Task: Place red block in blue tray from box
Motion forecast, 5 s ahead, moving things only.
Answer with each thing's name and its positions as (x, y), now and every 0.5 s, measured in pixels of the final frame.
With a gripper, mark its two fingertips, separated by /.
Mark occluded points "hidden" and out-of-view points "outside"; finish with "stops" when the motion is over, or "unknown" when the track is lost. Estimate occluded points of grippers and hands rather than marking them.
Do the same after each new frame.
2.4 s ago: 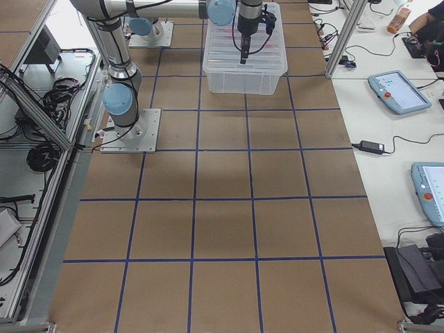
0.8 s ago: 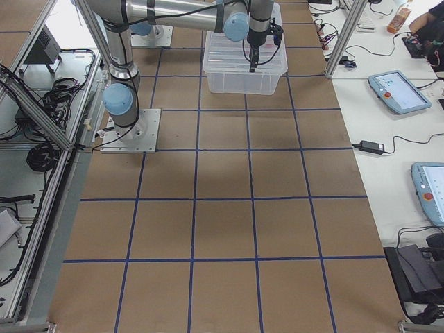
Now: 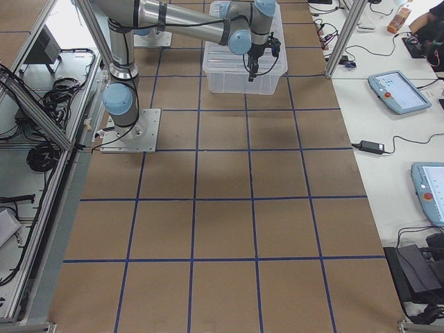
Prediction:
clear plastic box lid: (245, 37) (245, 40) (245, 42) (246, 45) (246, 50) (246, 53) (246, 57) stops
robot's left gripper: outside outside outside outside outside outside outside/(238, 3) outside/(237, 8) (242, 5)/(240, 14) (241, 14)/(239, 22) (243, 20)/(241, 29)
robot's right gripper: (250, 68)/(251, 81) (248, 71)/(249, 84) (250, 77)/(251, 90) (252, 82)/(253, 94) (253, 87)/(253, 99) (254, 93)/(254, 106) (254, 98)/(254, 112) (255, 95)/(255, 109) (255, 54)/(256, 69) (247, 37)/(249, 51) (246, 37)/(249, 51)

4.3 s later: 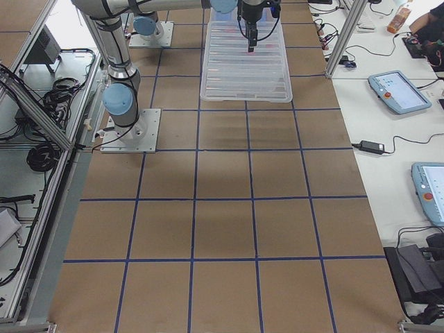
robot's left gripper: (240, 10)/(239, 19) (242, 17)/(241, 26) (242, 23)/(241, 32) (242, 28)/(240, 36) (242, 30)/(241, 38) (241, 32)/(240, 38) (241, 33)/(240, 38) (242, 32)/(242, 35) (247, 21)/(246, 24) outside/(246, 0) outside

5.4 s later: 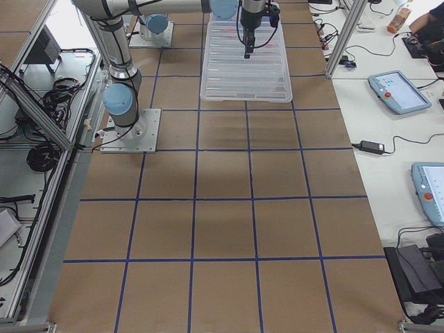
clear plastic box lid: (246, 60) (246, 60) (246, 60) (246, 60) (246, 60) (246, 60) (246, 60) (245, 53) (245, 45) (244, 40) (245, 38)
robot's left gripper: outside (239, 8)/(238, 11) (241, 4)/(238, 10) outside outside outside outside outside stops
robot's right gripper: (245, 43)/(247, 58) (245, 44)/(247, 58) (246, 44)/(247, 59) (251, 65)/(253, 81) (242, 96)/(244, 113) (234, 107)/(236, 123) (236, 104)/(237, 119) (238, 94)/(239, 109) (237, 83)/(239, 97) (238, 76)/(241, 88) (243, 70)/(246, 82)

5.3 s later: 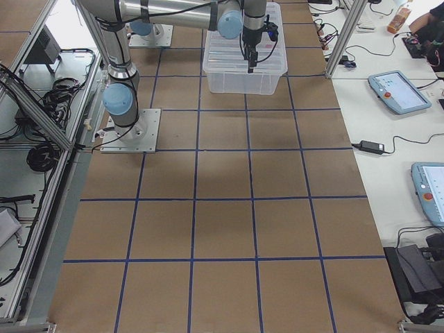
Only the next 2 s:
robot's right gripper: (247, 59)/(250, 71) (243, 45)/(247, 58) (244, 40)/(246, 54) (245, 40)/(245, 54) (248, 40)/(249, 54)

